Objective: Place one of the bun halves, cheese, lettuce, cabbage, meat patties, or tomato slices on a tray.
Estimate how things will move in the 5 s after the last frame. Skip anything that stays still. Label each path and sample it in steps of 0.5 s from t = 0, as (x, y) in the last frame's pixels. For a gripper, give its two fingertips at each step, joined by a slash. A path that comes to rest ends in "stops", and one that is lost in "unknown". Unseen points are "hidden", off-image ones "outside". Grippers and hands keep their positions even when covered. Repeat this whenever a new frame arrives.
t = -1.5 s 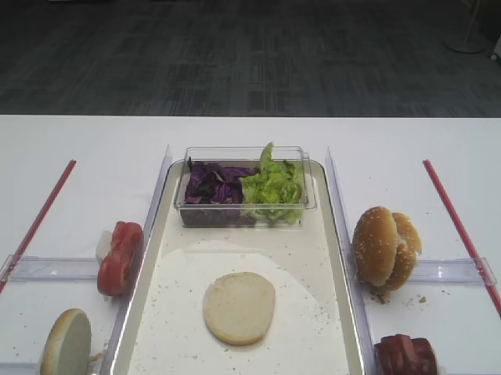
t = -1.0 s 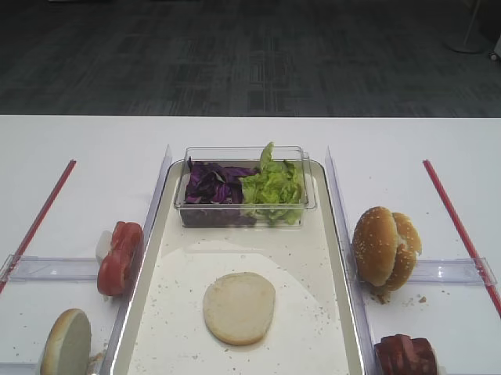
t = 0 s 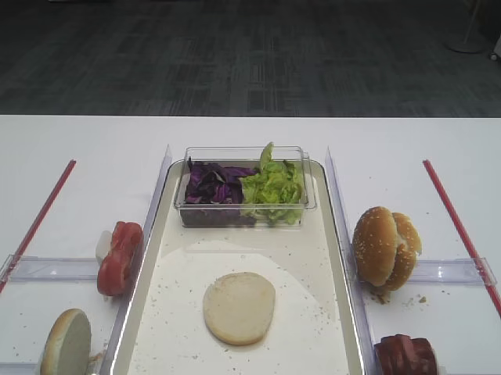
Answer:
robot's right gripper: outside outside outside outside (490, 231)/outside (460, 174)/outside (448, 176)/(492, 184) (361, 182)/(403, 182) (301, 196)/(341, 189) (274, 196)/(312, 189) (264, 183)/(300, 177)

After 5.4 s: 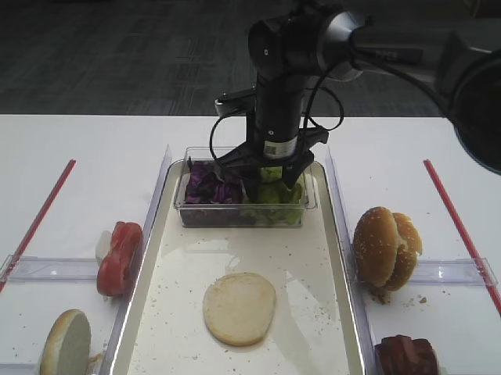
green lettuce leaf: (271, 190) (267, 191) (265, 187) (260, 165) (268, 165) (293, 199) (305, 235) (262, 254) (228, 298) (222, 299) (224, 304)
robot's right gripper: (276, 198)/(304, 191) (287, 193)/(292, 191) (290, 185)/(293, 185) (294, 154)/(297, 154) (284, 148)/(287, 148) (300, 171)/(303, 170) (341, 238)/(345, 237) (291, 250)/(294, 249) (252, 287)/(255, 286) (246, 285)/(249, 283) (249, 282)/(253, 280)

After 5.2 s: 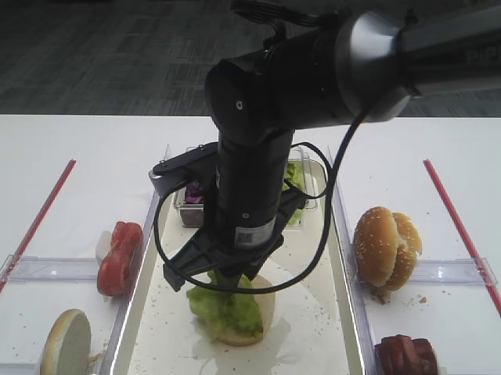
robot's right gripper: (245, 289)/(263, 278) (235, 297)/(282, 268) (235, 296)/(282, 268) (230, 286)/(278, 259) (235, 229)/(286, 203) (304, 189)/(355, 177) (452, 160)/outside (469, 169)/outside outside outside outside

